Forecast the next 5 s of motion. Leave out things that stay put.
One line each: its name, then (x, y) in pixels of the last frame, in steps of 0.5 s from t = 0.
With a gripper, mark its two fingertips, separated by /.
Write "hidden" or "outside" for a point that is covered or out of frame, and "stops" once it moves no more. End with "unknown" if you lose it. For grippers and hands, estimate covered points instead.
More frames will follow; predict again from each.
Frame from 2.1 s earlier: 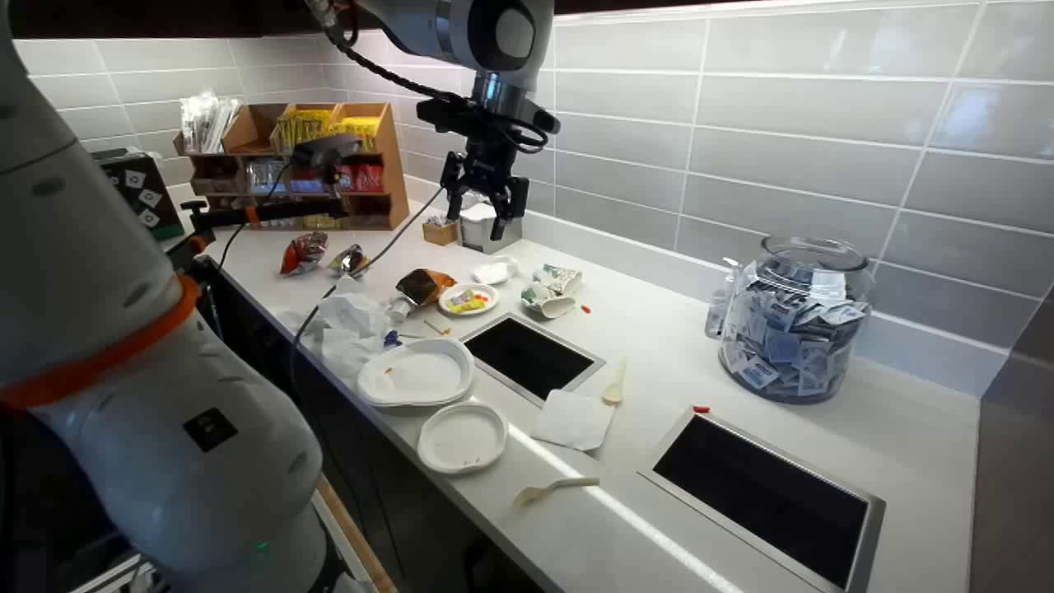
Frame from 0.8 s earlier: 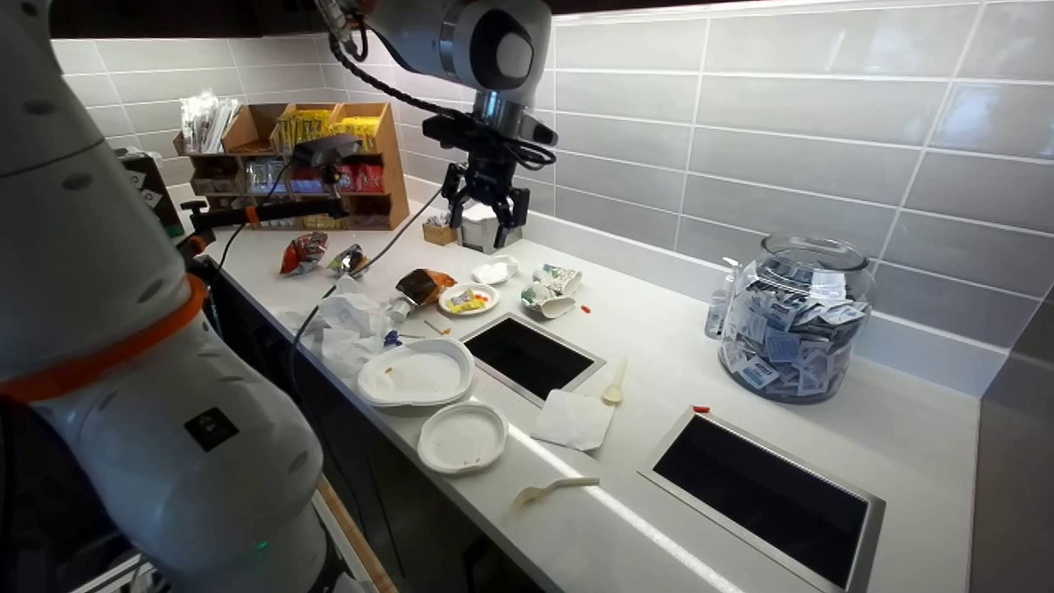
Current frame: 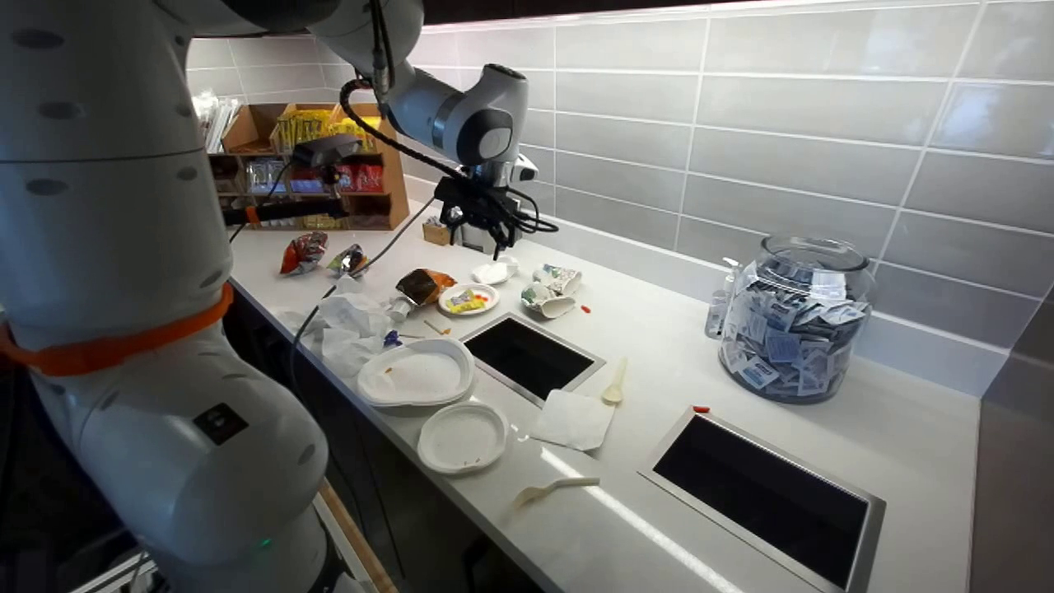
gripper: (495, 259)/(455, 245) (494, 261)/(454, 248) (479, 264)/(441, 248) (460, 276)/(426, 256) (442, 284)/(413, 261) (436, 287)/(409, 263) (436, 291)/(410, 265) (440, 293)/(414, 266) (444, 301)/(418, 275) (441, 301)/(415, 275) (437, 286)/(418, 254)

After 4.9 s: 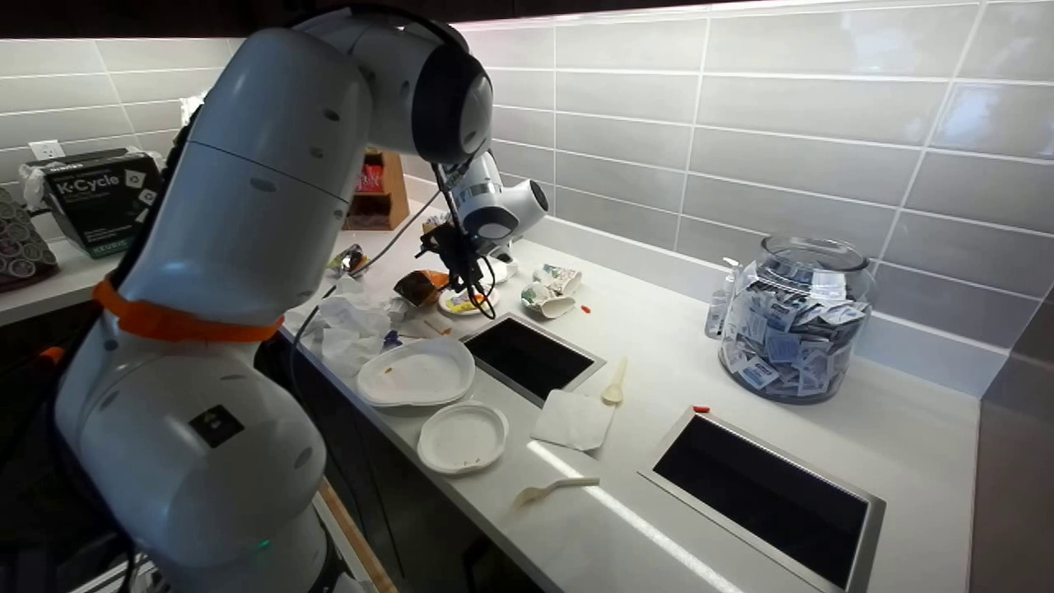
gripper: (440, 291)/(418, 261) (430, 280)/(416, 247) (420, 285)/(410, 250) (414, 282)/(403, 247) (405, 286)/(395, 250) (416, 292)/(406, 257) (416, 291)/(407, 256) (413, 289)/(405, 254) (415, 286)/(409, 258) (413, 276)/(411, 268) (409, 270)/(409, 270)

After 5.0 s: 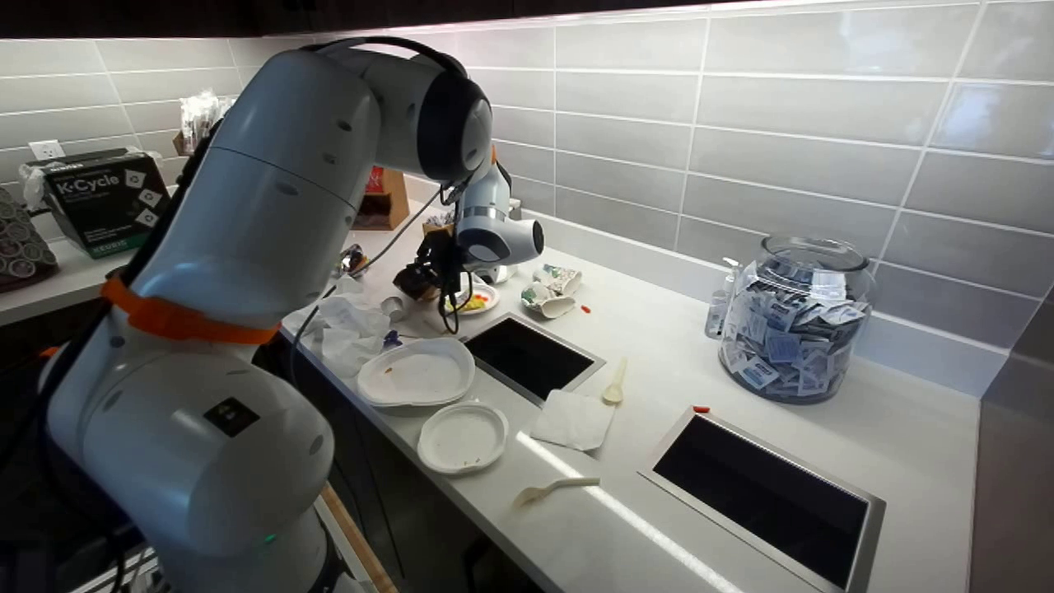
orange chip bag: (420, 280) (423, 269) (427, 254) (437, 234) (449, 227) (469, 225) (510, 222) (526, 231) (543, 242) (568, 264) (593, 286)
gripper: (409, 270)/(409, 270) (413, 259)/(413, 258) (415, 244)/(415, 244) (427, 222)/(427, 222) (436, 218)/(436, 218) (457, 215)/(457, 215) (497, 207)/(497, 207) (524, 224)/(524, 223) (524, 223)/(524, 223) (569, 242)/(569, 241) (580, 262)/(580, 262)

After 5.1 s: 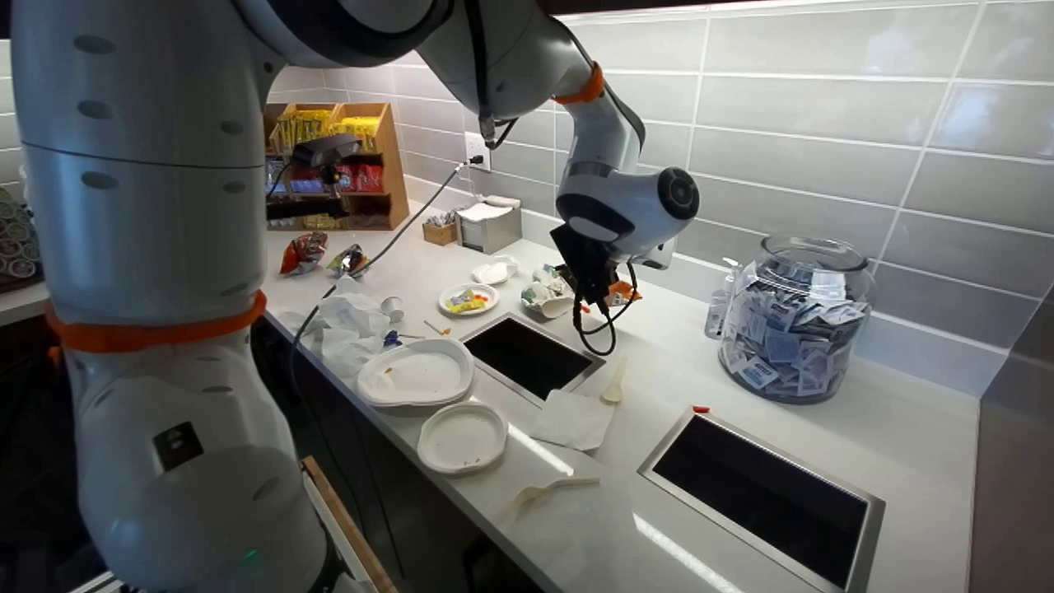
orange chip bag: (599, 292) (601, 310) (604, 325) (601, 335) (596, 338) (596, 338) (596, 338) (596, 338) (596, 337) (596, 327) (597, 307)
gripper: (579, 268)/(579, 268) (579, 283)/(578, 283) (586, 298)/(581, 289) (604, 309)/(585, 281) (614, 288)/(582, 260) (608, 288)/(570, 269) (601, 312)/(560, 299) (606, 316)/(565, 307) (612, 320)/(572, 313) (604, 327)/(587, 324) (600, 317)/(600, 317)

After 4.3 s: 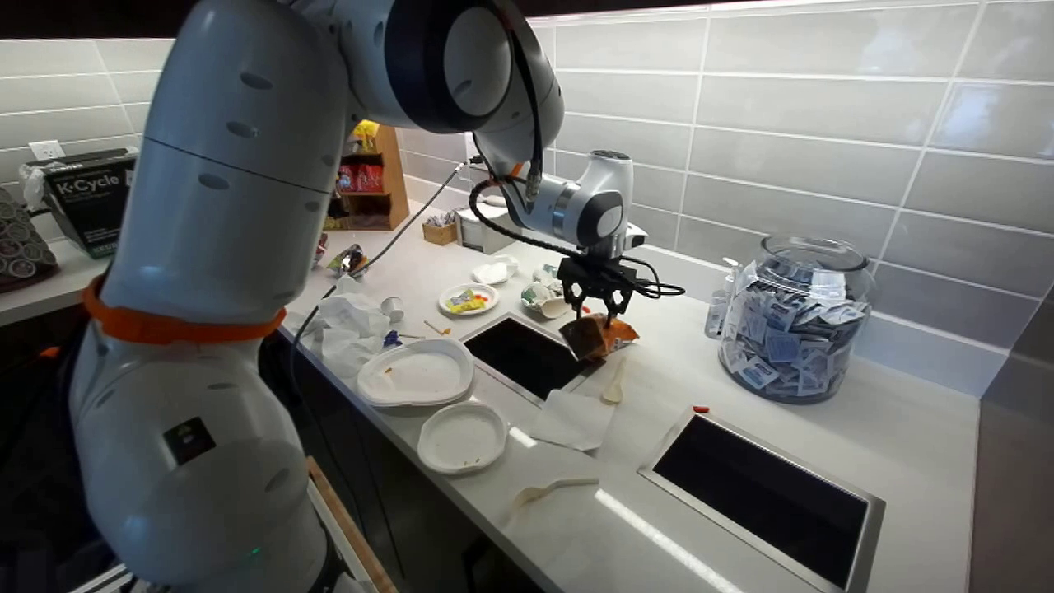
orange chip bag: (596, 336) (597, 316) (597, 297) (593, 279) (577, 266) (564, 252) (556, 238) (545, 229) (531, 232) (519, 230) (522, 225)
gripper: (608, 325)/(580, 320) (600, 325)/(595, 324) (601, 302)/(601, 302) (591, 261)/(590, 261) (572, 250)/(572, 250) (571, 250)/(571, 250) (563, 238)/(563, 237) (551, 223)/(550, 223) (536, 226)/(536, 226) (523, 225)/(522, 225) (527, 214)/(526, 214)

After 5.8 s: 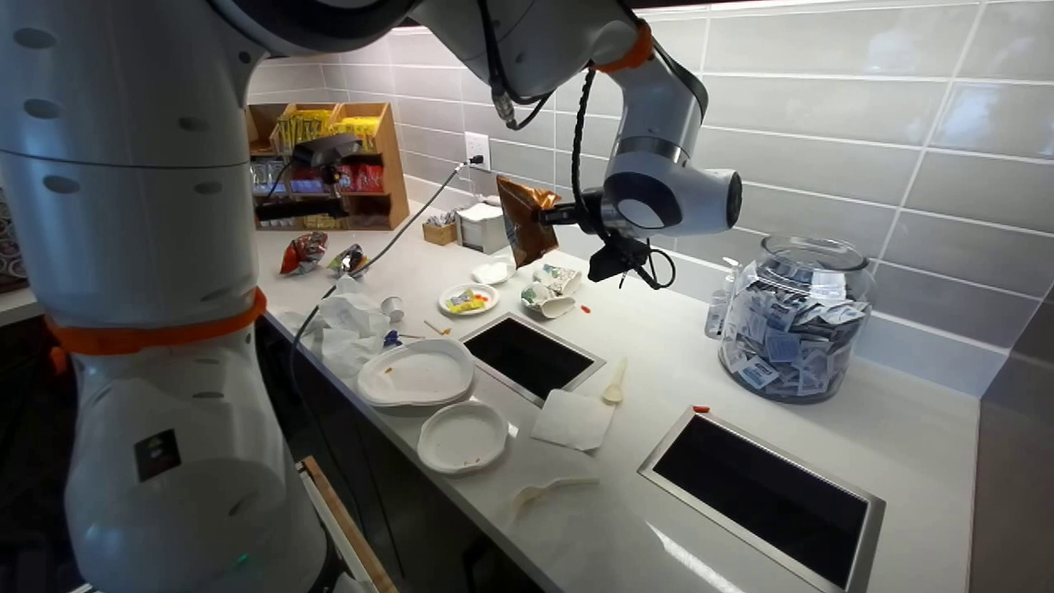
orange chip bag: (529, 221) (534, 234) (527, 217) (524, 192) (525, 197) (526, 212) (531, 234) (553, 269) (596, 300) (629, 328) (629, 344)
gripper: (533, 220)/(533, 220) (538, 234)/(537, 234) (531, 218)/(530, 218) (534, 196)/(533, 196) (529, 206)/(529, 206) (533, 214)/(533, 214) (537, 235)/(537, 235) (553, 258)/(553, 258) (600, 289)/(600, 289) (636, 318)/(636, 319) (641, 313)/(622, 320)

